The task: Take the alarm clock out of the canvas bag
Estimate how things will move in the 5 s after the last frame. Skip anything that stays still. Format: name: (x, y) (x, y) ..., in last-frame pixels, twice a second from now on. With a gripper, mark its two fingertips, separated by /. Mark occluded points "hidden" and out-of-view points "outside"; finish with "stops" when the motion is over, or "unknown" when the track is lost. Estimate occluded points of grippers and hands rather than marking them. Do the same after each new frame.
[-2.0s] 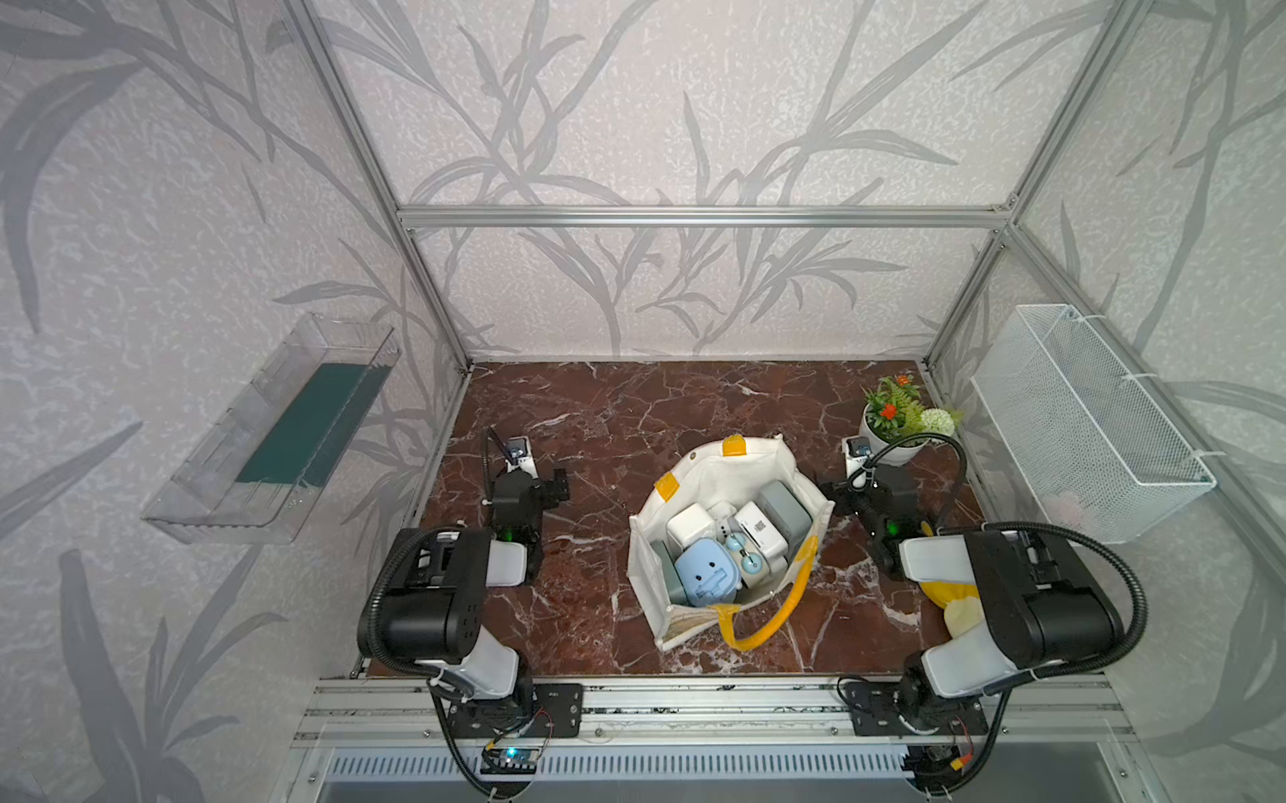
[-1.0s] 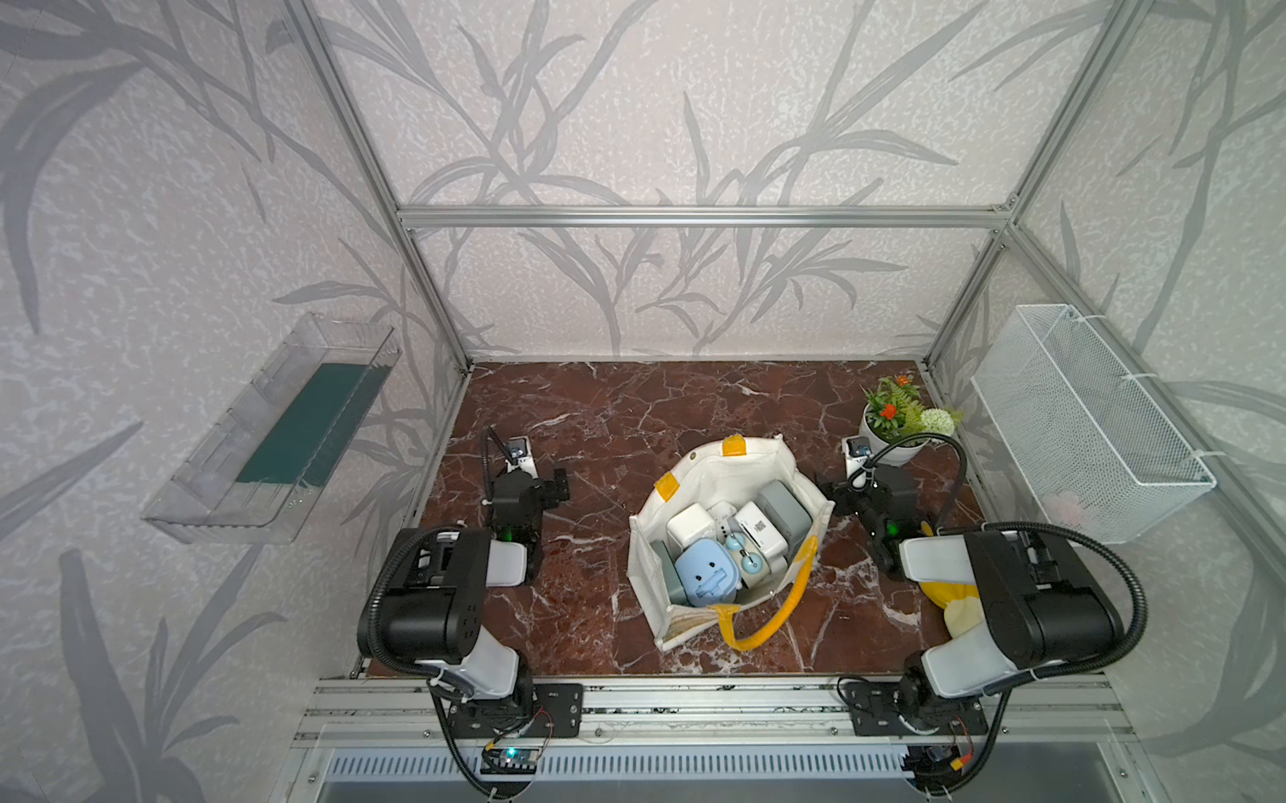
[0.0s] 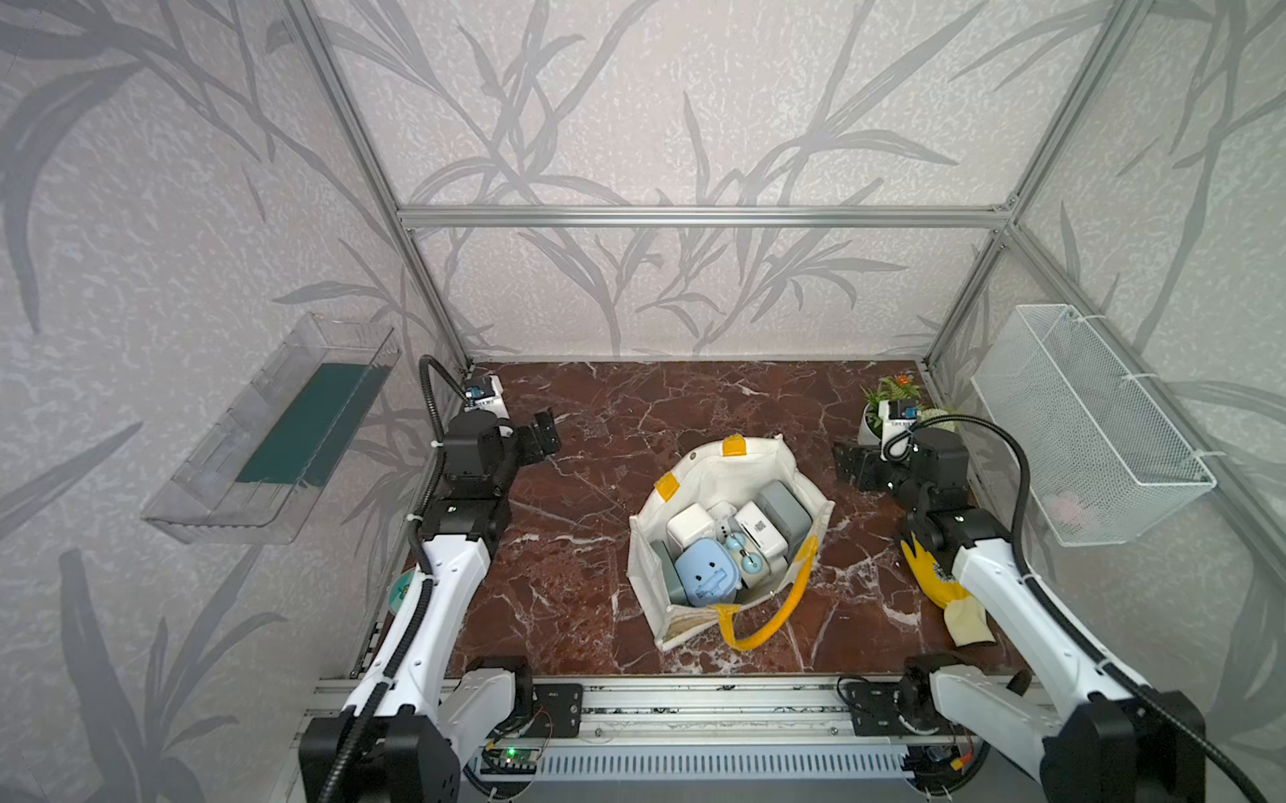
canvas bag with yellow handles: (727, 540) (727, 540) (727, 540) (726, 539) (725, 537) (717, 525) (692, 497) (686, 490) (680, 483) (679, 487) (679, 494)
blue alarm clock with face: (707, 572) (707, 572) (707, 572) (707, 570) (707, 567) (699, 554) (674, 527) (668, 521) (662, 515) (664, 520) (665, 526)
white rectangular alarm clock: (760, 530) (760, 530) (760, 530) (760, 530) (760, 529) (753, 519) (726, 488) (718, 478) (711, 468) (709, 471) hidden
grey rectangular clock: (784, 512) (784, 512) (784, 512) (784, 512) (784, 511) (777, 501) (749, 476) hidden hidden hidden hidden
white cube clock: (691, 528) (691, 528) (691, 528) (691, 528) (690, 527) (680, 518) (656, 489) (651, 476) (646, 462) (648, 467) (651, 476)
robot's left gripper: (497, 421)/(549, 410) (558, 437)/(606, 437) (630, 461)/(670, 477) (658, 481)/(681, 493) (662, 481)/(664, 482) (654, 455)/(656, 455) (629, 424)/(631, 425) (621, 407)/(623, 408) (628, 400)/(630, 401) (632, 408)/(634, 408) (633, 414)/(636, 415)
robot's right gripper: (832, 445)/(877, 445) (827, 466)/(864, 472) (824, 470)/(859, 478) (827, 469)/(863, 477) (827, 471)/(863, 478) (820, 461)/(854, 464) (782, 455)/(816, 447) (704, 481)/(738, 459) (680, 489)/(713, 468) (673, 512)/(705, 492) (670, 533)/(699, 512)

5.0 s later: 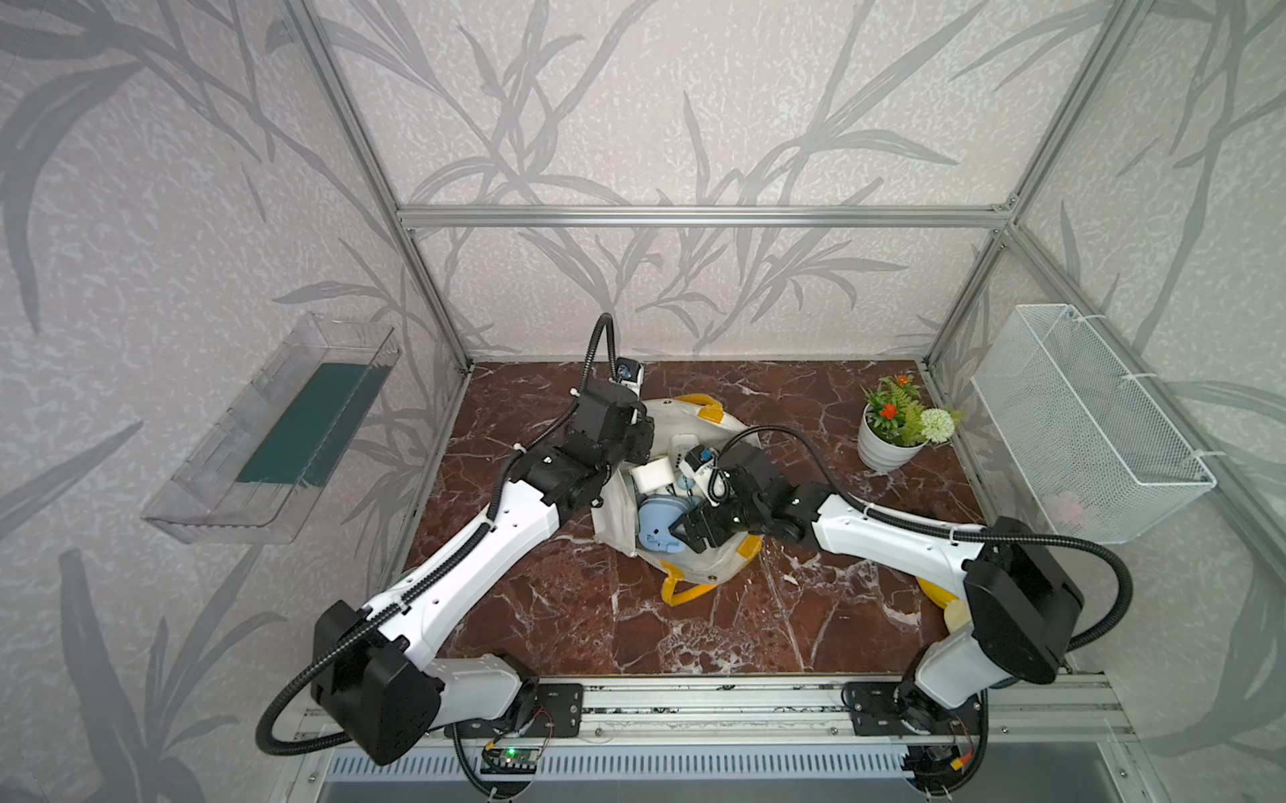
blue alarm clock with face: (665, 526) (665, 527) (665, 530) (665, 530) (663, 530) (669, 522) (678, 513) (699, 487) (758, 463) (797, 461) (811, 483)
robot's left gripper: (633, 414)/(636, 415) (635, 416)/(637, 417) (634, 416)/(636, 417) (633, 418)/(635, 418) (623, 416)/(625, 416) (601, 420)/(603, 420) stops
robot's right gripper: (670, 533)/(699, 512) (657, 536)/(684, 517) (658, 541)/(680, 522) (662, 541)/(678, 527) (661, 541)/(673, 530) (667, 533)/(680, 522) (675, 522)/(689, 510) (689, 496)/(703, 483) (747, 471)/(764, 461) (794, 458)/(812, 455) (804, 486)/(821, 489)

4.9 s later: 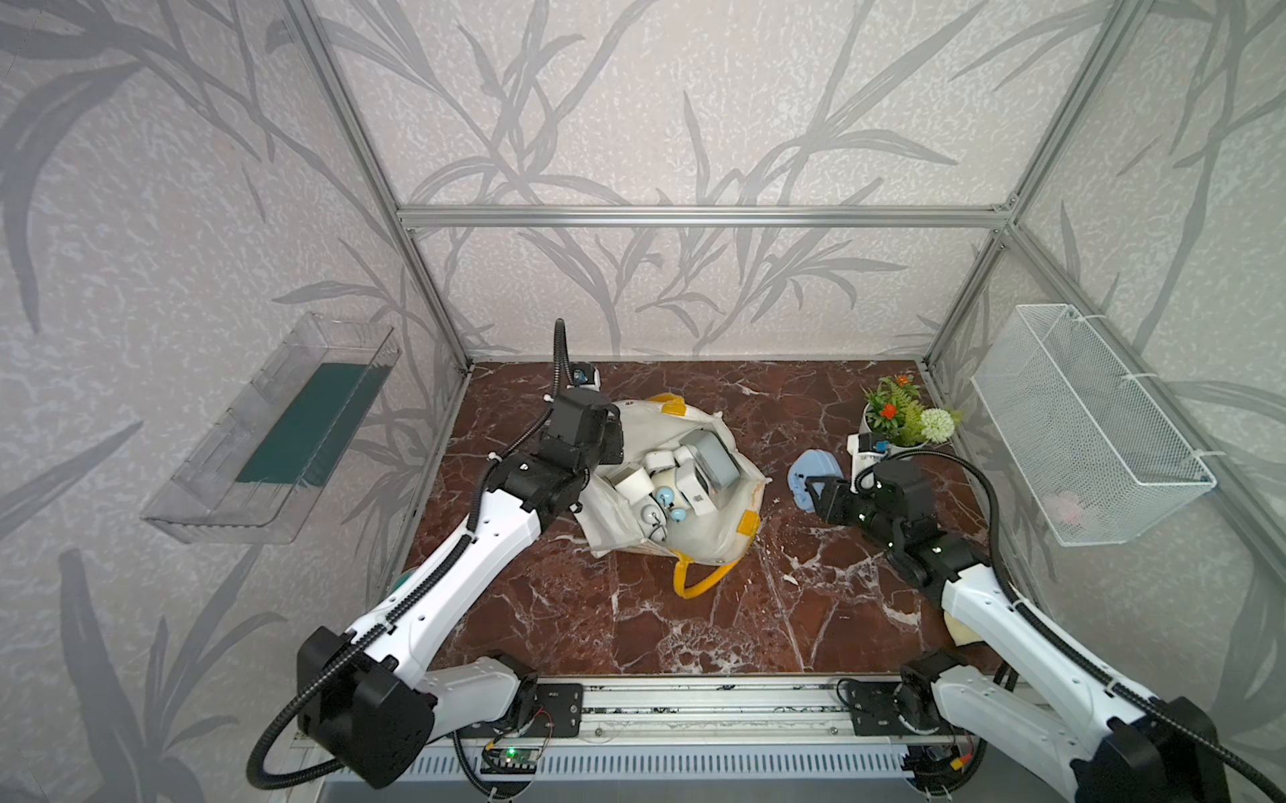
blue alarm clock with face: (814, 480) (804, 491) (795, 496) (788, 492) (779, 497) (770, 500) (770, 500) (770, 500) (770, 500) hidden hidden
robot's right gripper: (806, 482)/(823, 484) (801, 494)/(817, 499) (787, 490)/(803, 496) (782, 487)/(796, 496) (781, 490)/(803, 506) (785, 493)/(809, 511) (789, 491)/(814, 508) (790, 482)/(813, 497) (774, 477)/(801, 482) (730, 499)/(759, 484) (676, 525)/(705, 503)

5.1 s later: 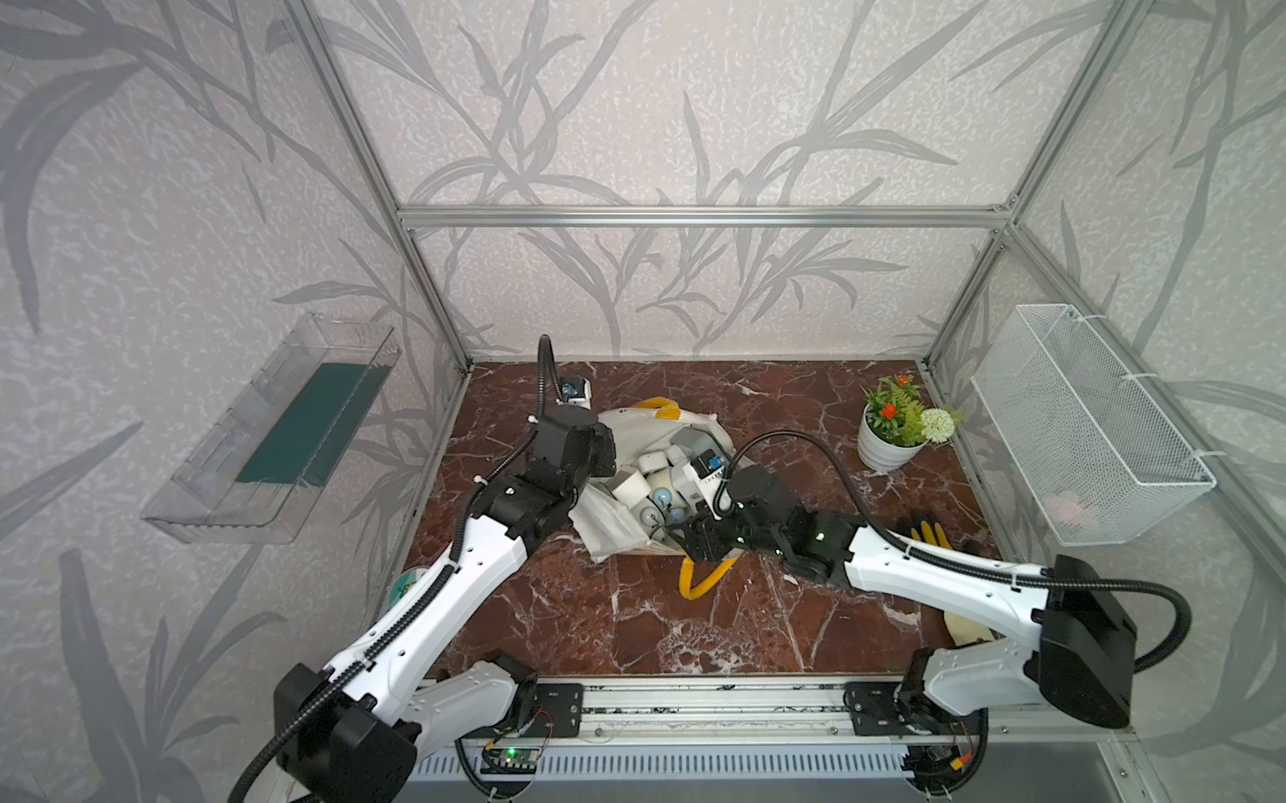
robot's right gripper: (667, 530)/(696, 509) (635, 564)/(663, 540) (636, 560)/(668, 536) (649, 546)/(681, 524) (651, 553)/(675, 536) (661, 545)/(691, 527) (673, 520)/(707, 507) (672, 513)/(705, 500) (677, 498)/(705, 489) stops

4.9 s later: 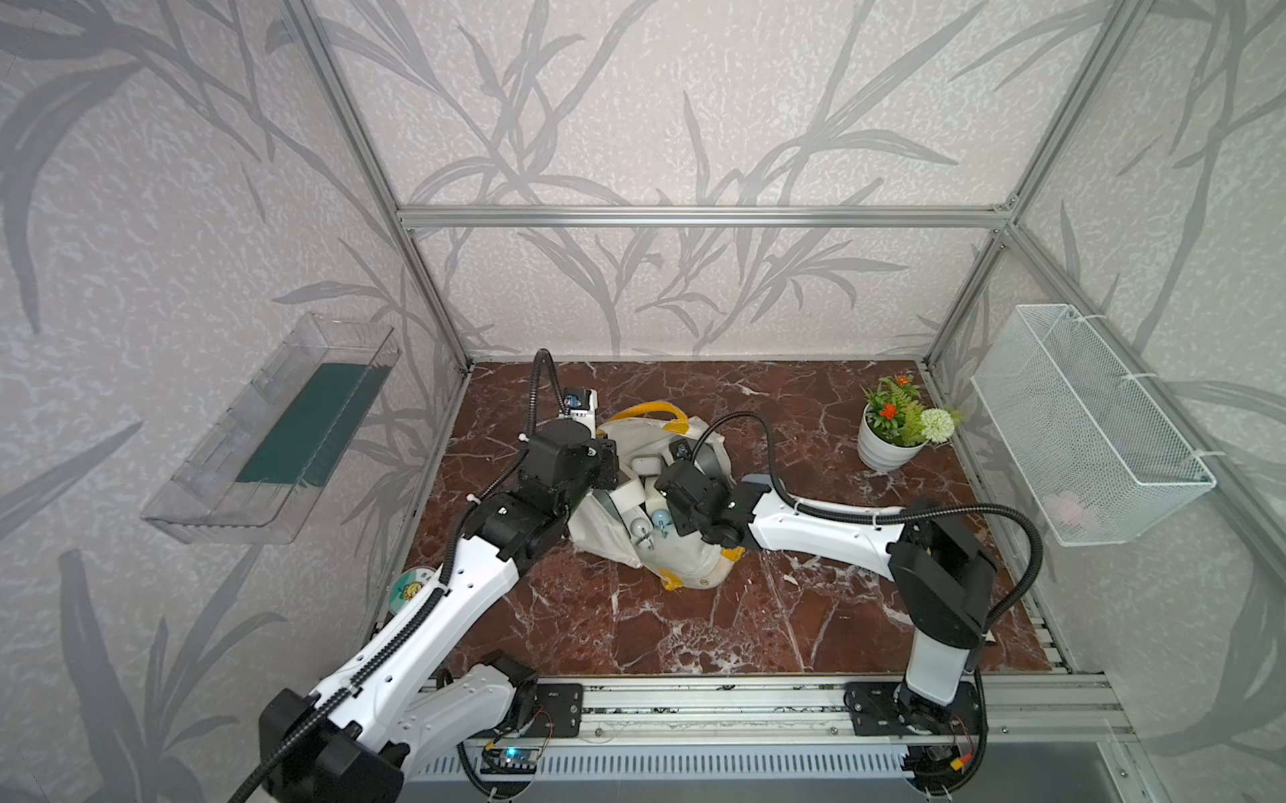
white rectangular alarm clock: hidden hidden (695, 498) (708, 493) (722, 487) (746, 473) (784, 468) (811, 477) (813, 502) (808, 514) (803, 510)
robot's right gripper: (678, 501)/(699, 493) (679, 512)/(699, 503) (682, 510)/(703, 500) (692, 501)/(712, 490) (717, 493)/(735, 483) (745, 476)/(762, 470) (786, 463)/(802, 463) (815, 473)/(830, 480) (820, 493)/(834, 503) (810, 506)/(826, 515) (799, 494)/(816, 501)

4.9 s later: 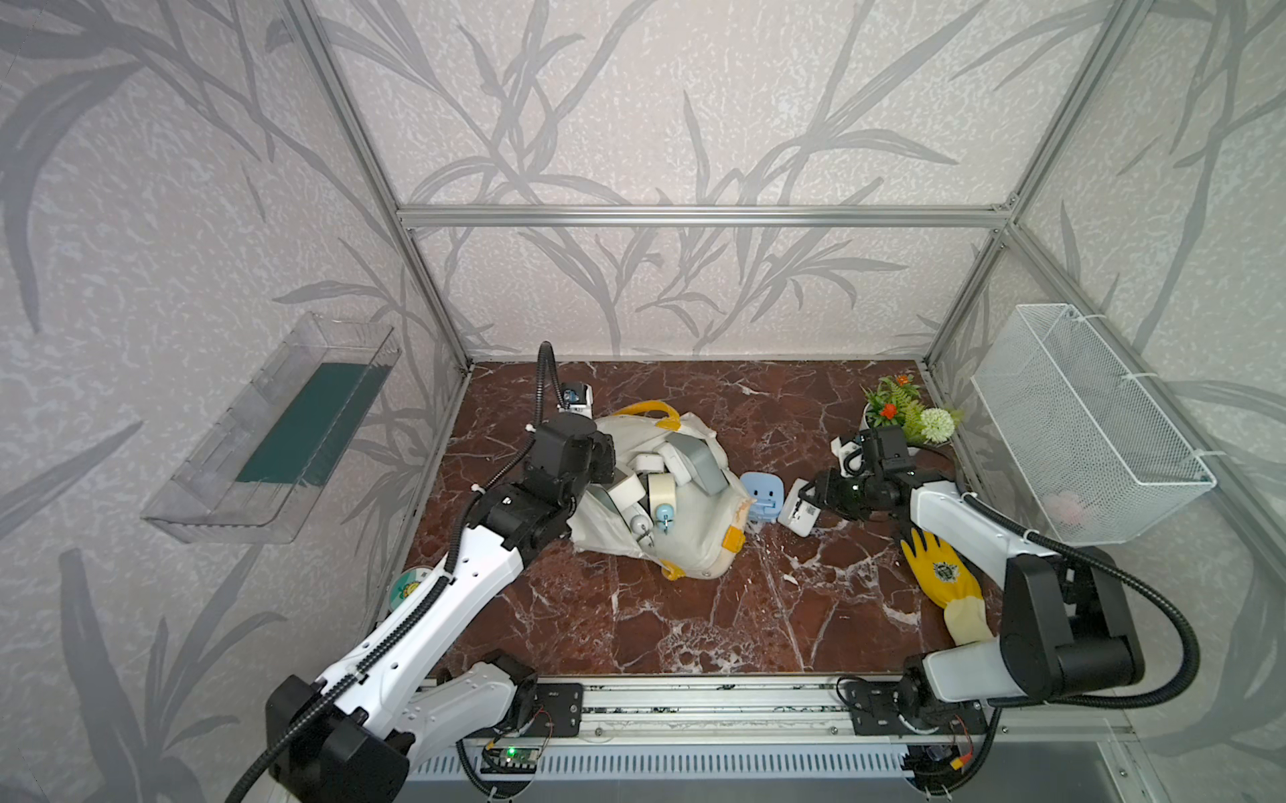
robot's right gripper: (800, 496)/(817, 503) (800, 503)/(819, 509) (803, 504)/(830, 513) (803, 503)/(837, 515) (792, 496)/(822, 512) (786, 492)/(814, 509) (787, 487)/(815, 503) (757, 491)/(785, 489) (694, 520)/(723, 510) (639, 520)/(670, 519) (621, 500)/(651, 511)

